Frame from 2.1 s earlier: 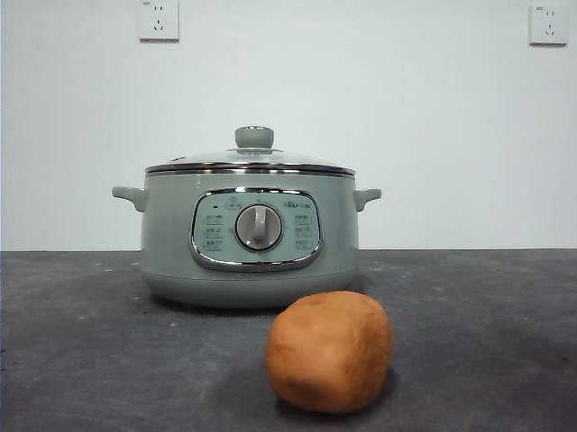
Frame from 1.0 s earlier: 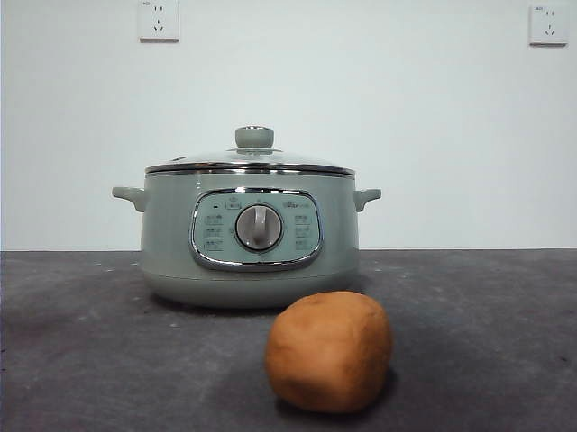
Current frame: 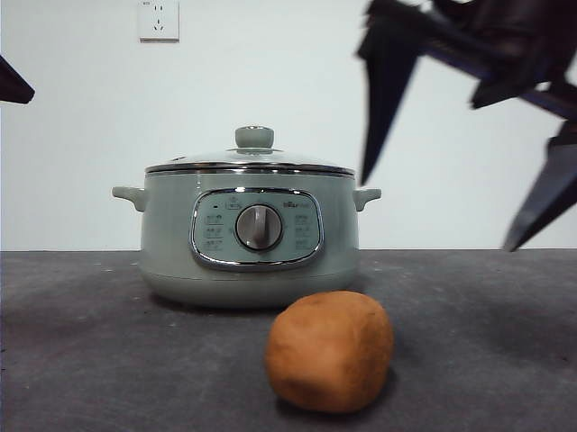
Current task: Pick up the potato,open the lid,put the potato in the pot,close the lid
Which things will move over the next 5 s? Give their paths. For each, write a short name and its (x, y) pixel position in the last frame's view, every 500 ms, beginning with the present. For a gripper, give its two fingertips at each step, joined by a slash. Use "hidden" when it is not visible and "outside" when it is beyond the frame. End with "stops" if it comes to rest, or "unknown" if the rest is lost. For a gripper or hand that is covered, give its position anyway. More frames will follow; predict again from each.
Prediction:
orange-brown potato: (329, 351) (329, 351) (367, 296) (429, 207) (479, 84) (493, 37) (480, 34) (476, 33) (466, 32) (402, 46) (307, 94)
glass lid with green knob: (251, 158) (251, 158) (251, 158) (251, 158) (251, 158) (251, 158) (251, 158) (251, 158) (250, 149) (224, 113) (135, 81)
left gripper: (27, 103)/(34, 92) (29, 124)/(36, 115) (34, 123)/(41, 114) (46, 110)/(54, 101) (126, 90)/(140, 80) (206, 108)/(244, 94) (225, 139)/(283, 128) (232, 146)/(280, 139) (236, 138)/(271, 136) (209, 94)/(244, 93) (122, 61)/(155, 62)
right gripper: (362, 184)/(508, 250) (265, 300)/(438, 344) (308, 286)/(455, 305) (386, 209)/(488, 199) (452, 87)/(530, 75) (466, 36)/(545, 31) (452, 33)/(533, 30) (447, 32)/(528, 29) (436, 29)/(518, 29) (370, 39)/(445, 50) (268, 115)/(318, 132)

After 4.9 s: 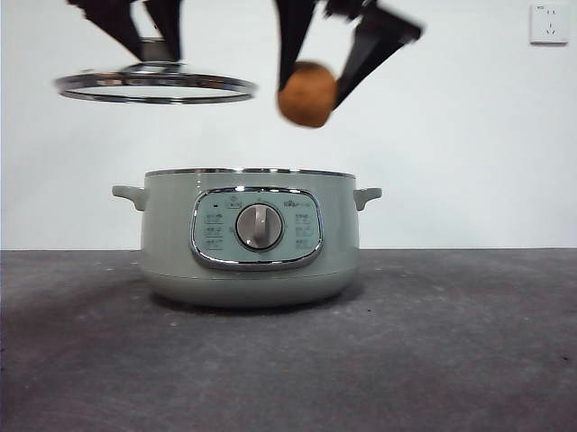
glass lid with green knob: (156, 80) (81, 84) (84, 81) (101, 82) (144, 85) (217, 102) (239, 149) (249, 155) stops
left gripper: (144, 60)/(177, 60) (65, 63)/(101, 65) (67, 61)/(105, 62) (86, 60)/(123, 62) (129, 59)/(168, 62) (199, 73)/(239, 73) (224, 130)/(262, 131) (233, 140)/(272, 141) (235, 145)/(271, 145) (227, 135)/(275, 128) (197, 36)/(227, 24)
right gripper: (281, 90)/(333, 109) (235, 177)/(283, 191) (223, 206)/(286, 218) (194, 79)/(241, 88) outside outside outside outside outside outside outside

